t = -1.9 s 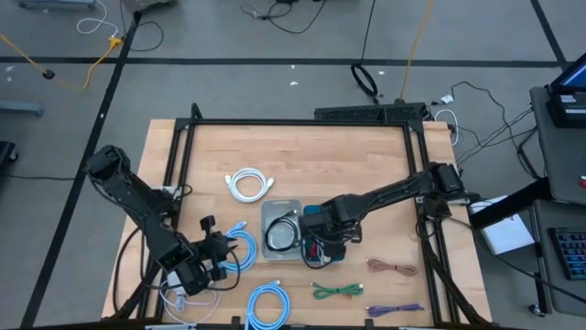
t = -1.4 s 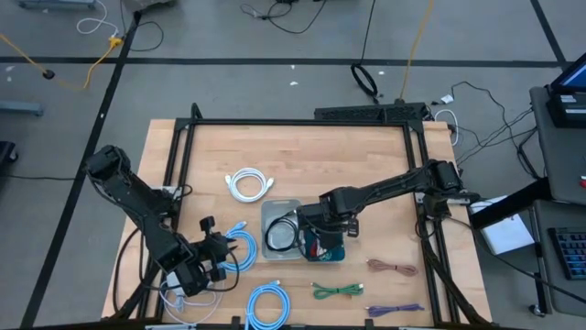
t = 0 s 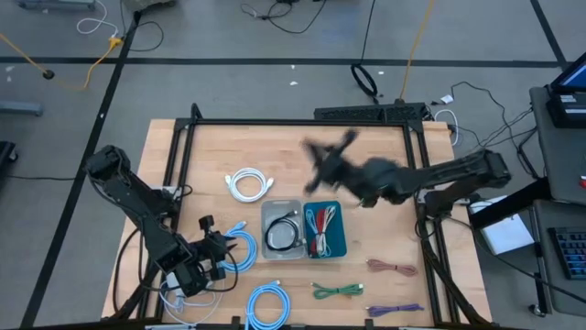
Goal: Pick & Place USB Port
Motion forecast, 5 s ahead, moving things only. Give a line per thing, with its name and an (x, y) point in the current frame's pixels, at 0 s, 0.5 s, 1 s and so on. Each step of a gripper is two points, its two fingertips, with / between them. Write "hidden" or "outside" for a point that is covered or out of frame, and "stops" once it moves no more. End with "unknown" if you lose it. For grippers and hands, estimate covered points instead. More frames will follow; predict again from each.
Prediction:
robot's left gripper: (236, 239)/(237, 245) (237, 238)/(238, 243) (238, 237)/(239, 242) (237, 238)/(239, 243) (237, 206)/(239, 211) (245, 196)/(245, 200) (231, 191)/(231, 196) (241, 188)/(239, 199) (241, 195)/(239, 205) (234, 164)/(235, 165) (257, 167)/(257, 169)
robot's right gripper: (302, 138)/(302, 138) (392, 46)/(392, 46) (373, 105)/(373, 105) (374, 170)/(374, 170) (367, 182)/(367, 182) (366, 194)/(366, 194) (367, 198)/(367, 198) (370, 198)/(370, 198) (371, 198)/(371, 198) (353, 197)/(353, 197) (323, 176)/(323, 174)

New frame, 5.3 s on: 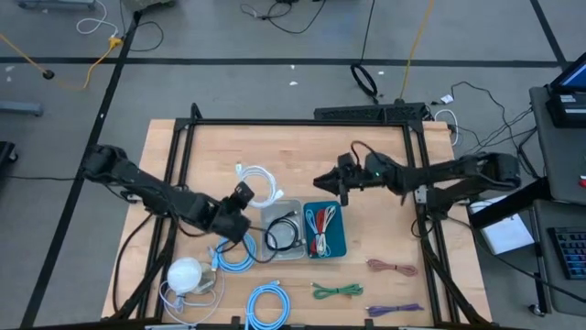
white coiled cable: (257, 186) (277, 205) (277, 206) (277, 208) (281, 206) (281, 204) (275, 198) (284, 196) (298, 195) (292, 209) (281, 220)
robot's left gripper: (250, 198)/(249, 199) (266, 215)/(265, 216) (263, 215)/(262, 216) (263, 216)/(261, 217) (266, 212)/(265, 213) (267, 211)/(266, 212) (262, 204)/(262, 210) (238, 187)/(243, 196) (236, 186)/(241, 194) (256, 194)/(258, 202) (262, 199)/(256, 211)
robot's right gripper: (313, 184)/(313, 181) (299, 201)/(297, 196) (303, 209)/(303, 203) (296, 204)/(294, 195) (293, 203)/(291, 193) (288, 208)/(287, 204) (283, 201)/(282, 199) (285, 207)/(285, 205) (309, 205)/(309, 204) (294, 220)/(294, 219) (289, 235)/(289, 234)

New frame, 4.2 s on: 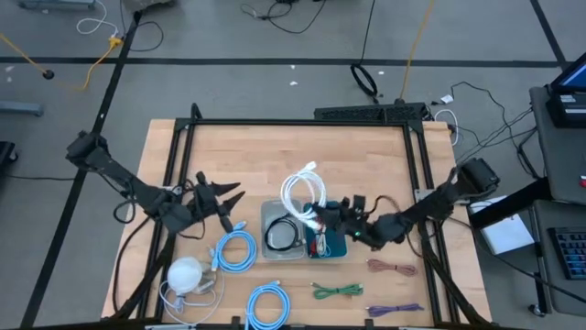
white coiled cable: (303, 195) (285, 218) (278, 222) (274, 223) (272, 220) (269, 218) (279, 228) stops
robot's left gripper: (241, 184)/(245, 191) (257, 196)/(256, 204) (263, 197)/(255, 211) (266, 199)/(258, 211) (275, 210)/(273, 212) (269, 210)/(268, 211) (280, 221)/(279, 222) (281, 222)/(280, 223) (281, 224)/(280, 225) (282, 221)/(281, 224) (284, 212)/(282, 222)
robot's right gripper: (312, 205)/(313, 204) (295, 227)/(295, 225) (286, 236)/(286, 234) (284, 230)/(284, 229) (283, 233)/(283, 231) (300, 245)/(300, 236) (306, 239)/(307, 229) (306, 225)/(308, 218) stops

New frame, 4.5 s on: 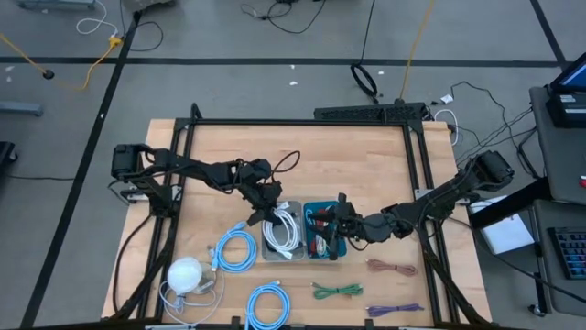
pinkish-brown bundled cable: (392, 268) (392, 268) (392, 268) (392, 268) (392, 268) (392, 268) (392, 268) (392, 268) (392, 268) (379, 239) (363, 211)
robot's left gripper: (282, 221)/(281, 224) (284, 212)/(282, 222) (283, 203)/(282, 217) (289, 189)/(289, 205) (243, 218)/(245, 236) (230, 219)/(235, 236) (232, 200)/(240, 215) (233, 203)/(241, 218) (232, 207)/(239, 223) (235, 211)/(242, 227) (237, 216)/(243, 233)
robot's right gripper: (305, 224)/(307, 217) (304, 223)/(305, 216) (304, 224)/(305, 216) (304, 224)/(306, 217) (306, 225)/(308, 217) (337, 215)/(338, 207) (379, 249)/(379, 242) (391, 267)/(393, 260) (393, 276)/(395, 269) (393, 245)/(394, 244) (357, 202)/(358, 202)

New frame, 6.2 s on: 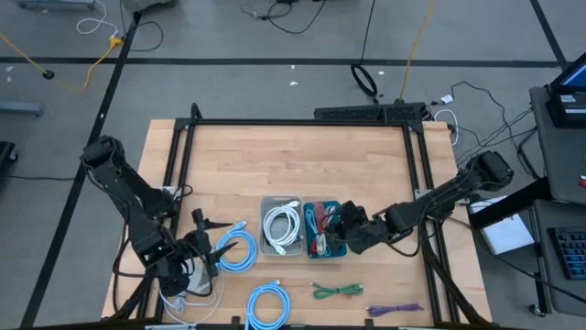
green bundled cable: (337, 291) (337, 291) (337, 291) (337, 291) (337, 291) (337, 291) (337, 291) (338, 291) (329, 273) (325, 250) (329, 232)
robot's right gripper: (324, 227)/(325, 226) (324, 231)/(326, 228) (327, 219)/(328, 215) (323, 253)/(320, 247) (334, 275)/(329, 263) (341, 294)/(336, 279) (342, 292)/(339, 277) (344, 295)/(343, 286) (328, 295)/(328, 294) (331, 193)/(330, 193) (350, 196)/(349, 195)

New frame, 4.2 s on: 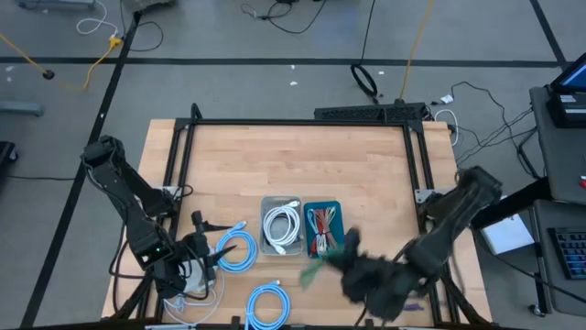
green bundled cable: (323, 261) (327, 243) (330, 225) (329, 223) (326, 231) stops
robot's left gripper: (233, 228)/(237, 246) (233, 227)/(237, 244) (232, 220)/(238, 236) (235, 222)/(241, 238) (238, 226)/(243, 243) (238, 226)/(243, 243) (245, 227)/(247, 246) (222, 199)/(226, 215) (222, 217)/(224, 235) (228, 217)/(230, 236) (227, 221)/(229, 236)
robot's right gripper: (322, 260)/(322, 260) (334, 190)/(334, 190) (346, 204)/(345, 204) (334, 219)/(333, 219) (328, 224)/(326, 223) (325, 223)/(323, 222) (305, 240)/(304, 238) (324, 254)/(323, 252) (334, 276)/(333, 271) (330, 282)/(328, 264) (328, 284)/(326, 266)

